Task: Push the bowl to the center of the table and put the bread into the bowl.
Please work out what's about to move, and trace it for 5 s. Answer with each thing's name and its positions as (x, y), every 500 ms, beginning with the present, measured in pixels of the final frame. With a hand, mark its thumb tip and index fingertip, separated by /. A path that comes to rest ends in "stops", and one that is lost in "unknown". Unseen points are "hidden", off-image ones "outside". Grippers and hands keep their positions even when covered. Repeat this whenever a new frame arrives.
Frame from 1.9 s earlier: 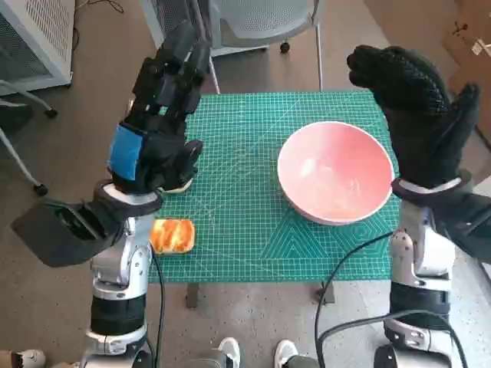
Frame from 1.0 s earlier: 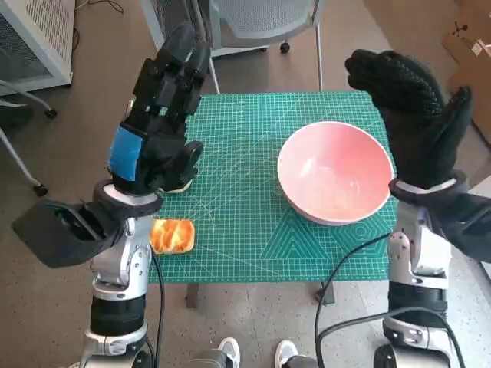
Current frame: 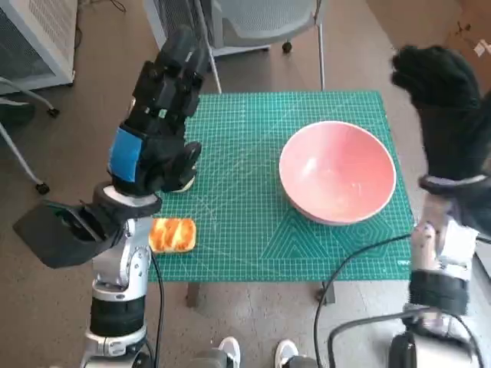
pink bowl: (335, 173) (335, 173) (334, 173) (333, 173) (316, 177) (286, 184) (263, 188) (255, 189) stops
left: (197, 145)/(185, 28) (197, 146)/(184, 30) (192, 149)/(177, 35) (188, 153)/(171, 40) (182, 155)/(162, 44) (175, 160)/(152, 48) (168, 165)/(141, 56) (159, 169)/(128, 65) (155, 168)/(123, 64) (148, 177)/(120, 66) (145, 220)/(134, 117)
right: (489, 86)/(403, 51) (489, 89)/(448, 61) (469, 107)/(428, 89) (447, 125)/(407, 118) (416, 128)/(378, 127) (377, 117)/(342, 119) (348, 106)/(313, 110) (354, 89)/(315, 93) (429, 39)/(351, 31) (482, 48)/(367, 23) (489, 57)/(367, 26)

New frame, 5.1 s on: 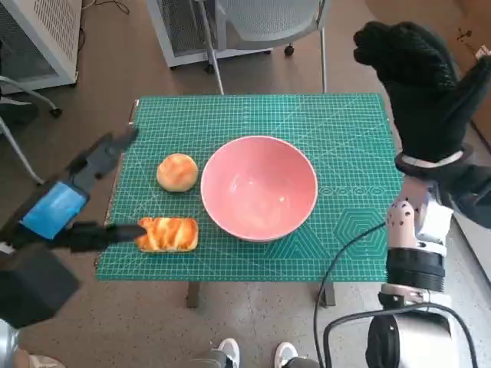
oblong striped bread: (163, 236) (163, 236) (163, 236) (163, 236) (164, 235) (166, 231) (152, 200) (159, 153) (228, 146) (256, 161) (252, 169)
left: (144, 231)/(137, 130) (147, 262)/(155, 180) (160, 249)/(163, 187) (164, 250)/(170, 192) (164, 250)/(174, 202) (163, 246)/(179, 211) (142, 219)/(166, 175) (146, 176)/(173, 120) (210, 165)/(245, 120) (239, 176)/(273, 140) (238, 188)/(271, 138)
right: (489, 58)/(367, 27) (467, 52)/(352, 27) (469, 51)/(354, 25) (464, 61)/(355, 34) (470, 67)/(359, 38) (476, 71)/(364, 40) (478, 73)/(365, 42) (475, 75)/(364, 45) (473, 83)/(362, 52) (486, 90)/(373, 55) (488, 94)/(377, 57)

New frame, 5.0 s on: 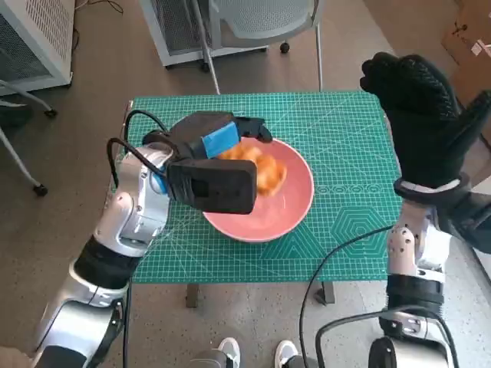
oblong striped bread: (252, 169) (252, 179) (253, 189) (253, 199) stops
round bread bun: hidden hidden hidden (174, 173) (174, 173) (174, 173) (174, 173) (173, 175) (172, 177) (171, 162) (176, 125)
left: (238, 188)/(271, 138) (209, 182)/(235, 120) (180, 177)/(199, 103) (150, 171)/(163, 85) (150, 184)/(163, 104) (162, 188)/(175, 120) (177, 189)/(190, 131) (176, 198)/(189, 150) (172, 199)/(187, 158) (166, 179)/(185, 143) (165, 142)/(192, 106)
right: (488, 94)/(377, 57) (484, 93)/(374, 58) (480, 93)/(372, 60) (476, 93)/(370, 61) (472, 88)/(366, 60) (473, 85)/(364, 57) (483, 86)/(372, 56) (489, 88)/(379, 57) stops

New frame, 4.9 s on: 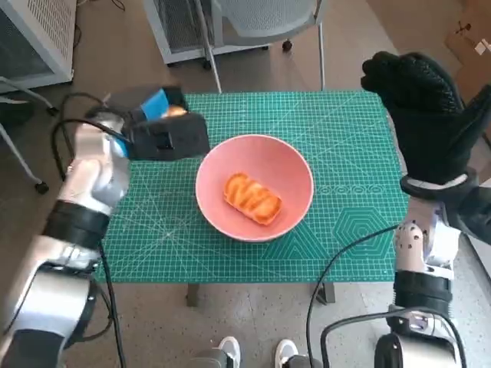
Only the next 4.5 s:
round bread bun: (172, 127) (193, 118) (262, 156) (265, 181) (269, 185) (263, 176) stops
left: (162, 143)/(187, 109) (176, 136)/(210, 94) (237, 172)/(285, 132) (247, 195)/(287, 162) (247, 204)/(293, 146) (255, 196)/(292, 125) (234, 149)/(234, 52) (195, 113)/(167, 0) (180, 119)/(147, 0) (183, 121)/(147, 0)
right: (489, 87)/(377, 56) (489, 88)/(377, 57) (483, 93)/(369, 61) (489, 103)/(375, 68) (489, 102)/(380, 65) (489, 102)/(380, 65) (489, 88)/(379, 52) (489, 61)/(380, 16) (484, 38)/(363, 9) (476, 35)/(358, 8)

